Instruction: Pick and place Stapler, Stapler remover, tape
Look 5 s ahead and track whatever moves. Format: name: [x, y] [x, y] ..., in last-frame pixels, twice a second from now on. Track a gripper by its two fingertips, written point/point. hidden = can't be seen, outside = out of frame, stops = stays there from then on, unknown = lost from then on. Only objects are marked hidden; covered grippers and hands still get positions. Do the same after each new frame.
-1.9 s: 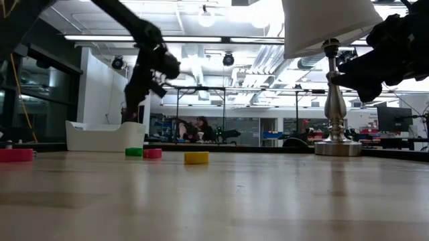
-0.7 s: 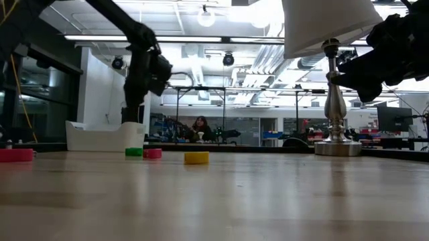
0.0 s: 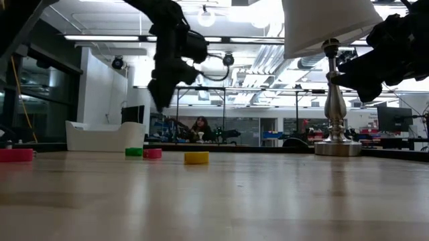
pink tape roll: [15, 155] [15, 155] [15, 155] [15, 155] [15, 155] [15, 155] [16, 155] [73, 132] [107, 104] [101, 113] [105, 123]
robot's left gripper: [164, 105]/[171, 100] [108, 98]/[114, 94] [44, 108]/[52, 105] [12, 127]/[24, 124] [19, 145]/[26, 148] [14, 151]/[19, 152] [21, 148]/[23, 148] [85, 118]/[88, 118] [111, 98]/[114, 98] [103, 105]/[107, 106] [106, 116]/[111, 117]

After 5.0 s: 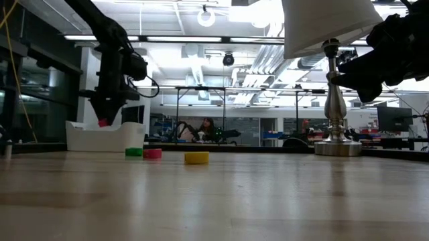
green tape roll: [134, 152] [134, 152] [134, 152] [134, 152] [134, 152] [134, 152] [134, 152] [133, 145] [132, 133] [130, 121] [108, 120]
robot's left gripper: [106, 116]/[111, 117] [105, 111]/[117, 112] [117, 96]/[129, 97] [132, 93]/[143, 92] [141, 107]/[141, 105] [151, 129]/[136, 129] [145, 141]/[128, 142] [141, 145]/[132, 145] [141, 141]/[138, 142] [129, 117]/[129, 117] [103, 113]/[106, 113]

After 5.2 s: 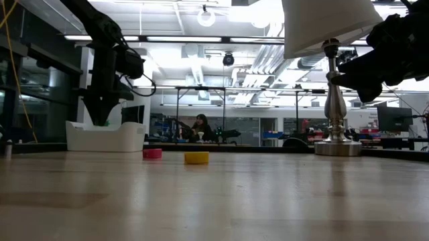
robot's left gripper: [99, 116]/[104, 117] [95, 116]/[106, 118] [102, 117]/[113, 118] [131, 99]/[141, 99] [137, 104]/[146, 103] stops

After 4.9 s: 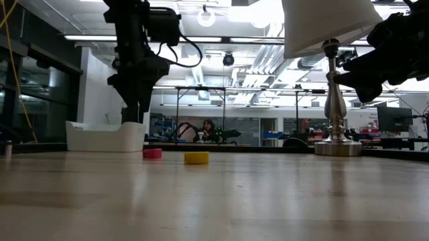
red tape roll: [152, 153] [152, 153] [152, 153] [152, 153] [150, 154] [140, 146] [128, 129] [116, 116] [107, 119] hidden hidden
robot's left gripper: [139, 105]/[148, 103] [136, 114]/[147, 113] [146, 135]/[158, 134] [152, 149]/[167, 146] [149, 149]/[156, 148] [142, 148]/[144, 148] [134, 120]/[135, 119] [118, 109]/[120, 109] [107, 117]/[110, 117] [105, 117]/[116, 117] [103, 99]/[116, 100]

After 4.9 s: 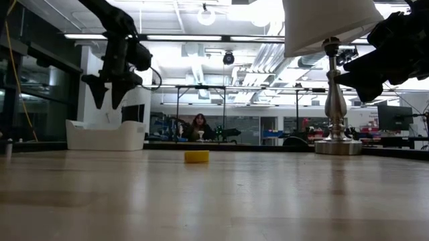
robot's left gripper: [101, 102]/[116, 103] [113, 95]/[125, 95] [126, 94]/[138, 93] [134, 97]/[147, 95] [149, 103]/[160, 99] [153, 109]/[162, 104] [158, 108]/[164, 104] [165, 108]/[173, 104] [175, 110]/[184, 107] [186, 126]/[195, 118] [194, 144]/[207, 136]

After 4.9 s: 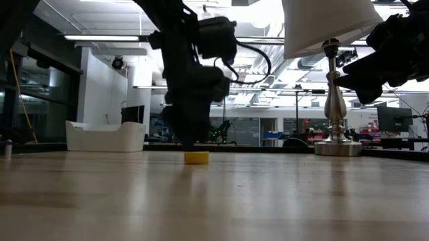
yellow tape roll: [196, 158] [196, 158] [187, 156] [176, 146] [147, 116] [119, 110] hidden hidden hidden hidden hidden
robot's left gripper: [193, 139]/[205, 129] [190, 157]/[202, 153] [186, 158]/[190, 158] [179, 143]/[180, 142] [152, 111]/[153, 111] [121, 104]/[122, 104] [110, 105]/[112, 106] [111, 106]/[115, 106] [108, 105]/[119, 105] [116, 86]/[126, 85] [142, 76]/[150, 73]

